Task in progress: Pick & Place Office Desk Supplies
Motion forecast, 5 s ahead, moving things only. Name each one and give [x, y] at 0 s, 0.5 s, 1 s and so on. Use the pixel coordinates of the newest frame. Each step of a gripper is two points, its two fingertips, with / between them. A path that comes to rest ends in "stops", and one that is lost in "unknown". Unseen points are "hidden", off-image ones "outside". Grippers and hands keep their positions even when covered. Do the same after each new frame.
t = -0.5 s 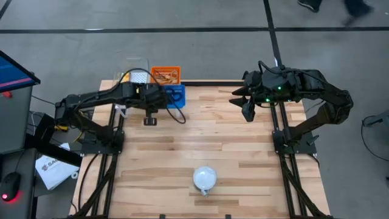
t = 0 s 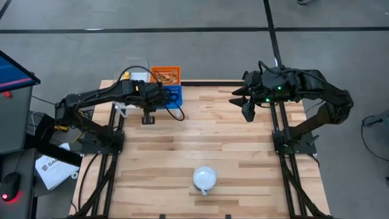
robot's left gripper: [155, 106]/[155, 106] [152, 108]/[152, 109] [152, 105]/[152, 106] [149, 99]/[150, 103] [155, 102]/[156, 105] [151, 117]/[151, 118] [152, 126]/[152, 126] [155, 128]/[155, 128] stops
robot's right gripper: [229, 101]/[232, 94] [229, 101]/[232, 94] [229, 101]/[232, 94] [229, 101]/[232, 94] [229, 100]/[231, 93] [225, 93]/[228, 87] [217, 89]/[220, 82] [207, 91]/[210, 85] [206, 94]/[209, 87] [243, 87]/[245, 80] [280, 83]/[281, 75]

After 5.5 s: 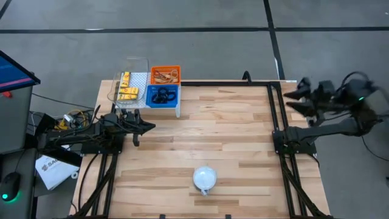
robot's right gripper: [285, 104]/[283, 96] [251, 131]/[248, 125] [247, 138]/[244, 132] [245, 138]/[243, 132] stops

